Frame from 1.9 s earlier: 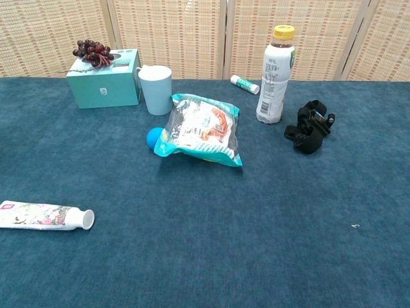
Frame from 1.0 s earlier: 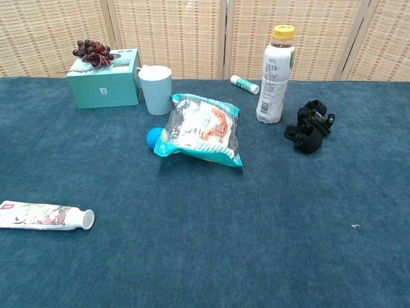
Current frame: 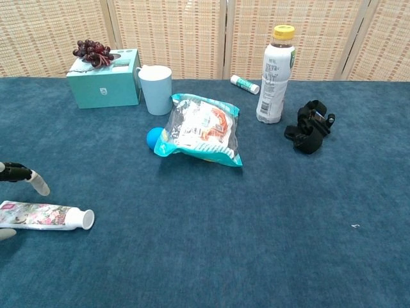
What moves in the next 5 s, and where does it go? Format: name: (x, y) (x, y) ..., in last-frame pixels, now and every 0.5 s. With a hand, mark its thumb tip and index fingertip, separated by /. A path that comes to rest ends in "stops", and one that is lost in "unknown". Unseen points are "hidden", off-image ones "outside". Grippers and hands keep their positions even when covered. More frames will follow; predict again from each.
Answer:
floral toothpaste tube: (44, 216) (44, 216) (44, 216) (44, 204) (36, 194) (29, 158) (42, 144) (64, 143) (83, 134) (96, 126) (100, 126)
left robot hand: (15, 232)/(47, 194) (32, 234)/(58, 201) (41, 231)/(58, 205) (44, 215)/(55, 193) (44, 202)/(47, 180) (35, 168)/(39, 148) (50, 154)/(57, 133) (74, 151)/(84, 128) (96, 141)/(106, 116) (109, 131)/(119, 105) (113, 132)/(123, 105)
right robot hand: outside outside outside outside outside outside (409, 13)/(363, 30) (347, 22)/(285, 44) (278, 47)/(215, 70) (228, 71)/(175, 92) (202, 81)/(155, 100)

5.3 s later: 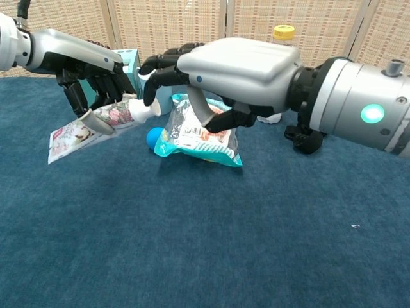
floral toothpaste tube: (101, 126) (95, 128) (91, 127) (89, 124) (85, 119) (85, 116) (84, 113) (77, 113) (69, 130) (66, 155) (77, 162)
left robot hand: (113, 132)/(124, 105) (109, 133)/(119, 107) (109, 131)/(119, 105) (110, 130)/(120, 104) (109, 126)/(116, 100) (108, 124)/(115, 98) (110, 121)/(116, 95) (103, 121)/(110, 95) (86, 137)/(95, 114) (74, 161)/(88, 148) (73, 159)/(99, 153)
right robot hand: (193, 87)/(147, 105) (187, 91)/(145, 107) (190, 90)/(150, 107) (186, 94)/(150, 111) (193, 91)/(156, 107) (199, 90)/(167, 109) (198, 89)/(163, 105) (207, 79)/(168, 96) (263, 41)/(214, 60) (348, 5)/(284, 20) (383, 0)/(311, 8)

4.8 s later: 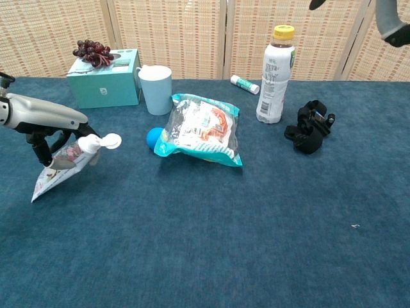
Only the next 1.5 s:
floral toothpaste tube: (68, 162) (90, 164) stops
left robot hand: (75, 165)/(93, 164) (70, 150)/(108, 136) (40, 111)/(76, 74) outside

